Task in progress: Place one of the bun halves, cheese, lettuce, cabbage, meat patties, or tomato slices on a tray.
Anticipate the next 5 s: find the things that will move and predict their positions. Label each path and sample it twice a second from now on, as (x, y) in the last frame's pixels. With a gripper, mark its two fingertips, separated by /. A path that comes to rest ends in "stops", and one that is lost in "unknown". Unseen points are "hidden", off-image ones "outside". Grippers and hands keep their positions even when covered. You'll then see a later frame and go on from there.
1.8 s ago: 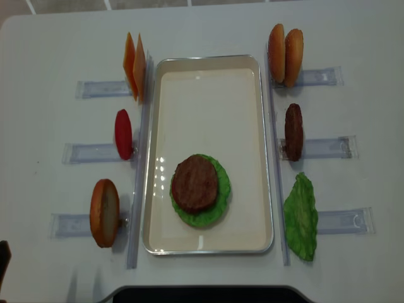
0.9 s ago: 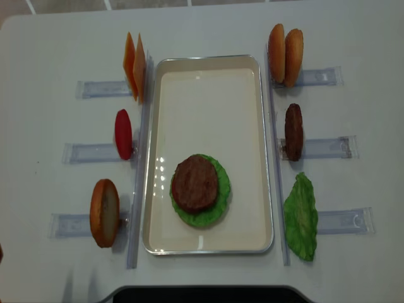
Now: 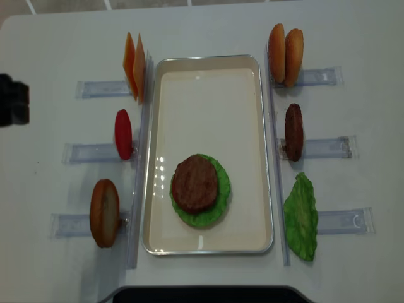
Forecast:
black robot gripper: (16, 121)/(28, 119) (41, 89)/(57, 88) (66, 58)/(86, 57) (90, 43)/(112, 43) (113, 49)/(134, 49) (129, 56)/(150, 57) (131, 64)/(151, 67) (132, 69)/(152, 72) (132, 71)/(150, 74) (133, 72)/(144, 75) (134, 72)/(142, 75)

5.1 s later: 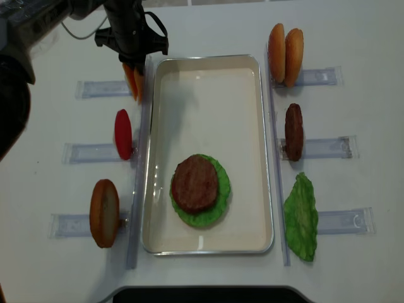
orange cheese slice: (139, 68) (139, 68) (144, 58) (149, 47) (155, 37) (123, 103) (111, 141) (119, 138) (150, 121) (168, 123) (166, 149)
black robot gripper: (134, 73)/(142, 75) (135, 73)/(143, 77) (140, 61)/(147, 64) (145, 49)/(152, 52) (150, 37)/(156, 39) (118, 103)/(124, 105) (106, 151)/(111, 153) (115, 149)/(120, 150) (147, 131)/(151, 130) (164, 132)/(167, 130) (161, 156)/(164, 154)

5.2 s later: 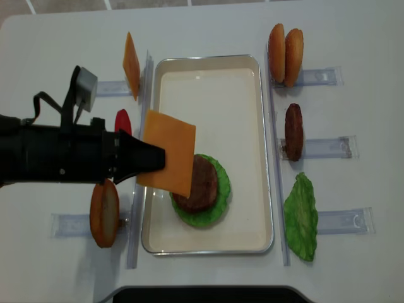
orange cheese slice: (167, 153) (169, 166) (172, 174) (177, 174) (185, 174) (185, 174) (185, 175) (188, 175) (191, 169) (193, 167) (194, 167)
black robot gripper: (162, 161)/(165, 158) (165, 172)/(168, 169) (167, 180)/(170, 177) (172, 179)/(175, 177) (180, 180)/(184, 177) (181, 180)/(184, 177) (181, 181)/(184, 179) (184, 181)/(187, 178) (186, 175)/(189, 172) (188, 173)/(191, 170) (189, 173)/(193, 171)

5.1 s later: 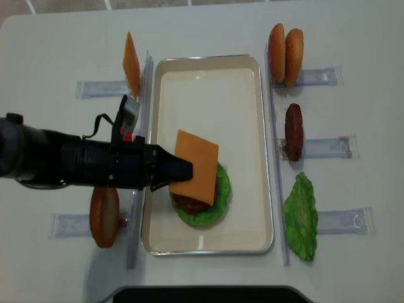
orange cheese slice: (194, 167) (194, 171) (191, 175) (189, 182) stops
black robot gripper: (189, 174)/(193, 171) (189, 177)/(192, 174) (187, 179)/(193, 174) (184, 191)/(193, 178) (178, 189)/(191, 173) (166, 192)/(182, 177) (146, 180)/(163, 170) (102, 139)/(124, 136) (64, 120)/(89, 121) (28, 111)/(54, 112) (13, 119)/(35, 118)

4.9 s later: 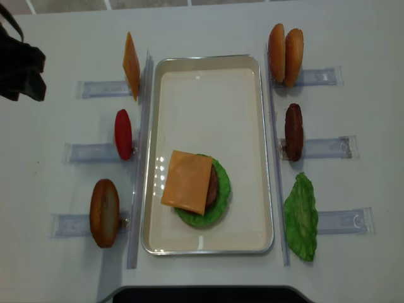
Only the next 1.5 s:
black robot gripper: (16, 100)/(42, 100) (4, 181)/(16, 178) (0, 226)/(12, 223) (0, 249)/(16, 246)

